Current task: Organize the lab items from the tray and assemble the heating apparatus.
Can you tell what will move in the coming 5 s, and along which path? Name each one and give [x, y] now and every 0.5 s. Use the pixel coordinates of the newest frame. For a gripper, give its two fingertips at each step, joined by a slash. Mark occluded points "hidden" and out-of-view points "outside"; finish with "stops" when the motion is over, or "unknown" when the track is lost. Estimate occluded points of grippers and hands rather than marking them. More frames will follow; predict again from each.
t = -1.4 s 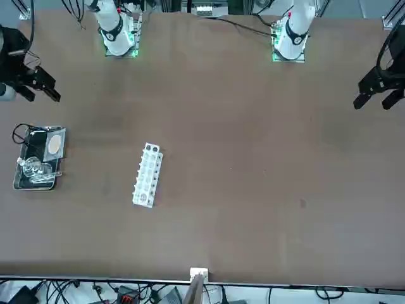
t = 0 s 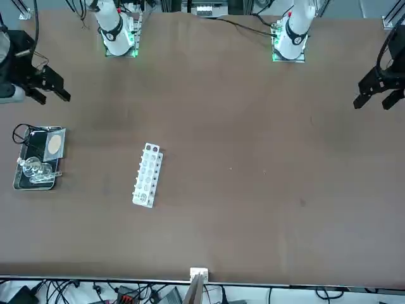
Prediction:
left gripper: [44, 103]/[69, 99] [42, 126]/[64, 117] [39, 150]/[59, 135] [37, 174]/[54, 153] [40, 177]/[52, 155] [47, 178]/[55, 157] [51, 181]/[56, 161] [55, 182]/[59, 164] [58, 182]/[62, 165] stops

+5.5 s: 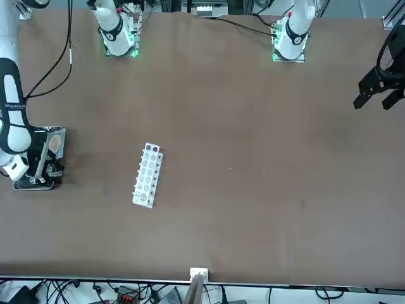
glass test tube: [46, 177] [46, 177] [46, 177] [46, 177] [44, 180] [41, 183] [42, 183] [50, 184] [65, 185] [94, 185] [117, 185]
left gripper: [61, 181]/[63, 168] [61, 181]/[64, 169] [61, 180]/[63, 170] [61, 179]/[63, 172] [57, 183]/[59, 176] [54, 188]/[55, 179] [54, 189]/[55, 179] [57, 191]/[59, 179] [70, 192]/[73, 180] [96, 192]/[99, 179] [117, 192]/[119, 179]

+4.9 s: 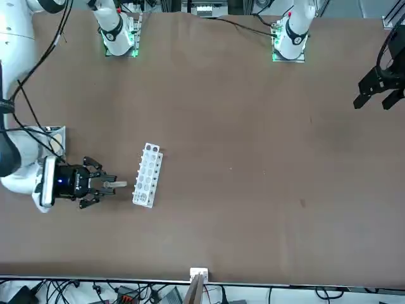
glass test tube: [115, 184] [121, 187] [126, 191] [132, 194] [133, 193] [135, 193] [137, 192] [138, 192] stops
left gripper: [115, 191]/[117, 179] [121, 194]/[123, 182] [127, 197]/[128, 185] [132, 199]/[134, 188] [133, 199]/[135, 187] [135, 198]/[136, 186] [137, 197]/[139, 186] [137, 197]/[139, 186] [138, 197]/[140, 186] stops

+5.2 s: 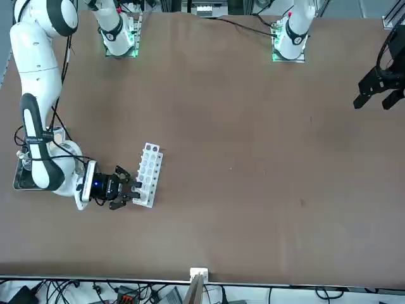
left gripper: [140, 196]/[142, 185] [138, 201]/[140, 181] [132, 206]/[136, 181] [103, 205]/[108, 178] [67, 197]/[75, 172] [31, 190]/[45, 172] [1, 175]/[19, 168] [5, 171]/[18, 164] [12, 167]/[20, 162] [17, 163]/[24, 159] [20, 161]/[27, 158]

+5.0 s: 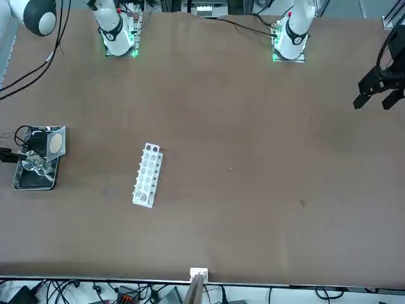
left gripper: [20, 161]/[27, 158] [24, 161]/[30, 159] [26, 162]/[31, 160] [27, 162]/[32, 160] [27, 162]/[32, 160] stops

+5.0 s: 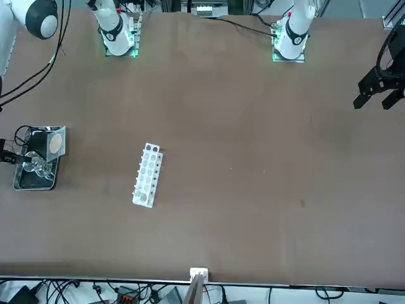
glass alcohol lamp: [30, 161] [25, 167] [16, 175] [25, 170] [62, 168] [86, 161] [99, 157] stops
left gripper: [30, 161]/[32, 159] [23, 166]/[25, 164] [15, 172]/[16, 170] [23, 167]/[25, 165] [61, 165]/[63, 163] [86, 158]/[88, 156] [100, 155]/[101, 152] [101, 154]/[102, 151] [88, 154]/[90, 150] [55, 145]/[59, 141] [30, 141]/[34, 138]

